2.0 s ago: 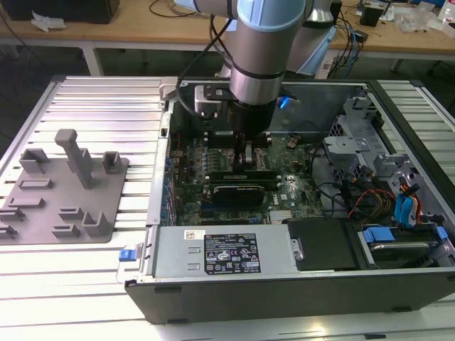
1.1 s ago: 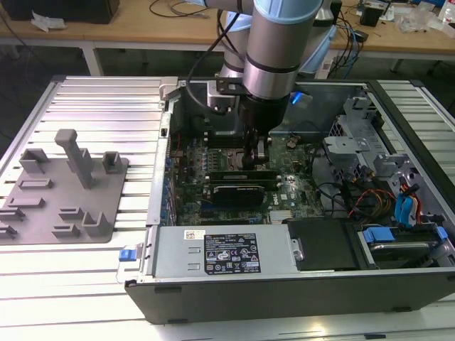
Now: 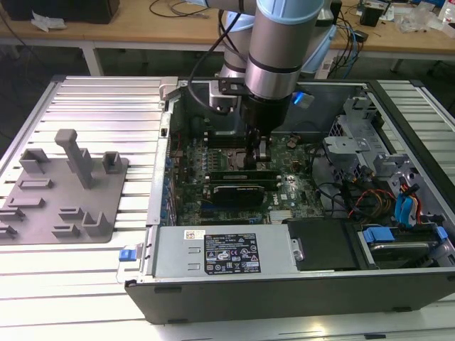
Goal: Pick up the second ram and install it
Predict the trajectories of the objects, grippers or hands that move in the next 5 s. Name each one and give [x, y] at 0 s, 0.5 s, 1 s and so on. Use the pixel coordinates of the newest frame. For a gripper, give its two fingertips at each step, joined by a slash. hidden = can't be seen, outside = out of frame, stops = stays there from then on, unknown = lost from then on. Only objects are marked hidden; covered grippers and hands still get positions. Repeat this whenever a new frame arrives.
gripper: [245, 179]/[245, 179] [246, 179]/[246, 179] [246, 179]/[246, 179] [250, 178]/[250, 178] [257, 178]/[257, 178] [257, 178]/[257, 178] [258, 178]/[258, 178] [258, 178]/[258, 178] [265, 178]/[265, 178] stops

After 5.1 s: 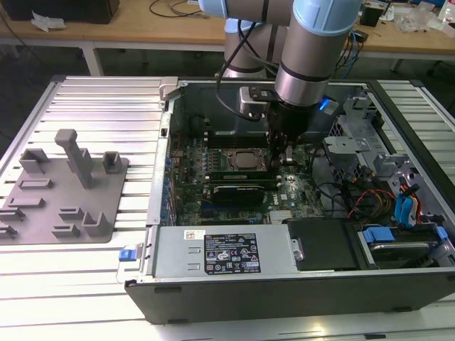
gripper: [268, 181]/[268, 181] [268, 183]/[268, 183] [267, 184]/[267, 184] [268, 180]/[268, 180] [269, 177]/[269, 177] [261, 178]/[261, 178] [248, 178]/[248, 178] [236, 178]/[236, 178] [227, 180]/[227, 180] stops

